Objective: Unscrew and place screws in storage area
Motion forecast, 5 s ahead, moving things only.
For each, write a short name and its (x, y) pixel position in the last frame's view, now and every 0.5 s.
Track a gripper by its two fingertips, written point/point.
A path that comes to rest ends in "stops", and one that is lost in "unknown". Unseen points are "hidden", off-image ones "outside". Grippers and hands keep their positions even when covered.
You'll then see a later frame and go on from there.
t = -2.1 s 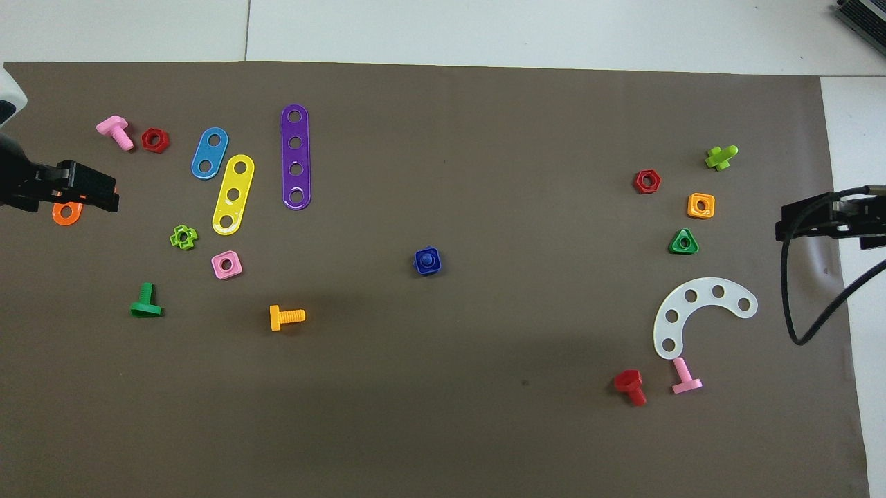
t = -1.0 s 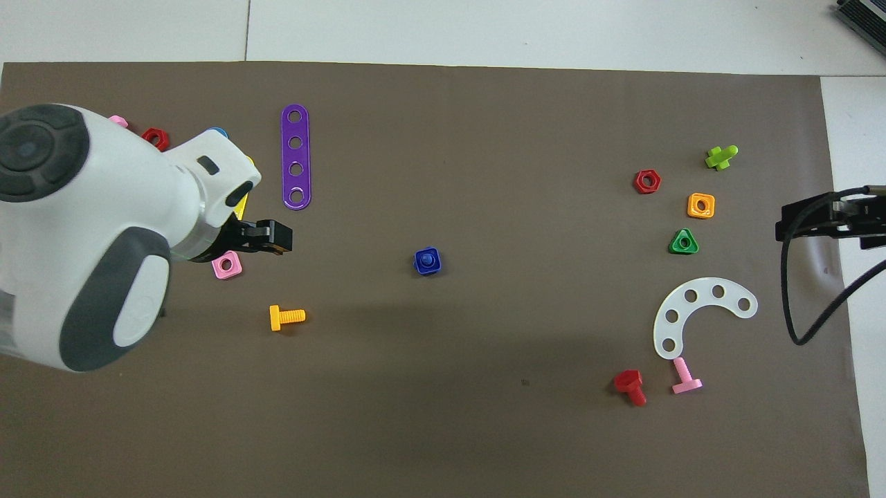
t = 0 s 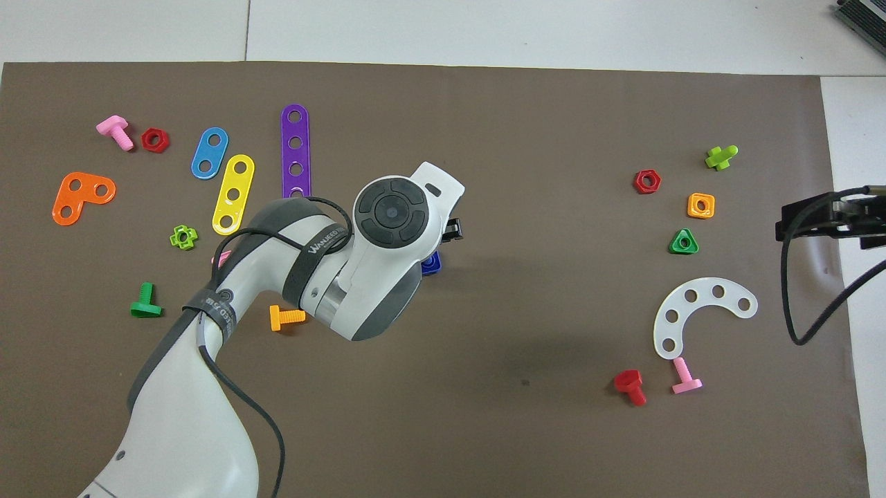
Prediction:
robot's left gripper: (441, 233)/(392, 243) (443, 236)/(400, 245) (443, 243)/(402, 250) (440, 247)/(404, 253) (440, 249)/(407, 255) (441, 251)/(410, 256) (439, 253)/(411, 257) (437, 253)/(413, 256) (437, 249)/(413, 253) (434, 244)/(409, 248) (402, 217)/(376, 221)

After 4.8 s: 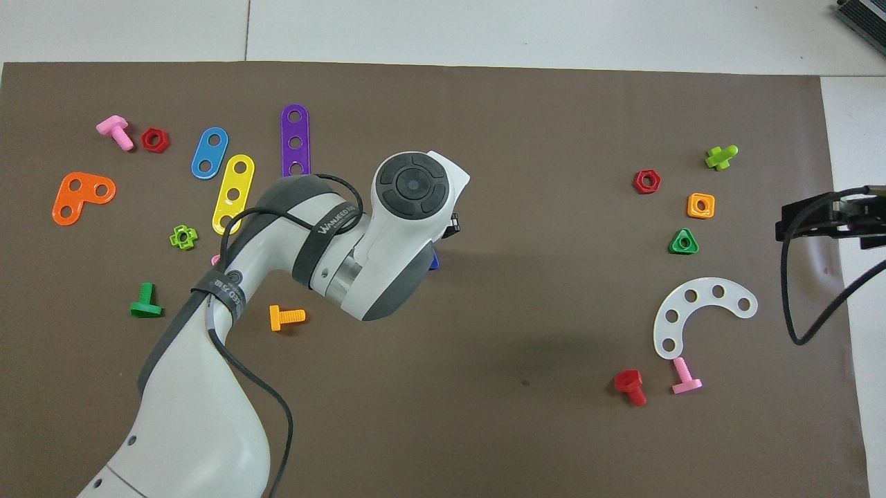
blue square nut: hidden (348, 210) (288, 221) (282, 250) stops
blue triangular-head screw: (426, 257) (426, 257) (426, 257) (426, 257) (426, 257) hidden hidden hidden hidden (587, 196) (623, 212)
robot's left gripper: (425, 234)/(399, 239) (358, 201)/(332, 204) (294, 220)/(269, 218) (298, 236)/(257, 232) (224, 197)/(166, 194) (138, 201)/(71, 198) (121, 220)/(50, 217) (99, 221)/(25, 220) (83, 187)/(5, 186) (95, 181)/(19, 179) (99, 188)/(24, 185)
robot's right gripper: (862, 239)/(782, 232) (862, 239)/(782, 232) (770, 222)/(698, 219) (568, 216)/(508, 210) (481, 230)/(427, 227) (447, 241)/(405, 241) (442, 251)/(413, 251) (440, 254)/(416, 255) (434, 252)/(424, 252) (541, 194)/(530, 192) (648, 203)/(638, 202)

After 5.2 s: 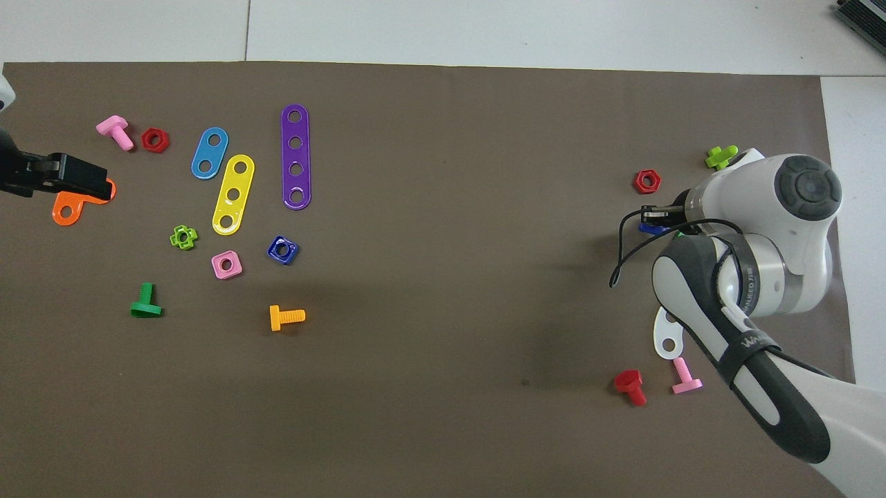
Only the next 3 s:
blue triangular-head screw: (653, 225) (642, 238) stops
robot's right gripper: (663, 221)/(653, 221) (654, 235)/(639, 234) (708, 208)/(654, 204) (847, 224)/(775, 213) (874, 245)/(796, 235) (846, 243)/(767, 241) (852, 244)/(772, 241)

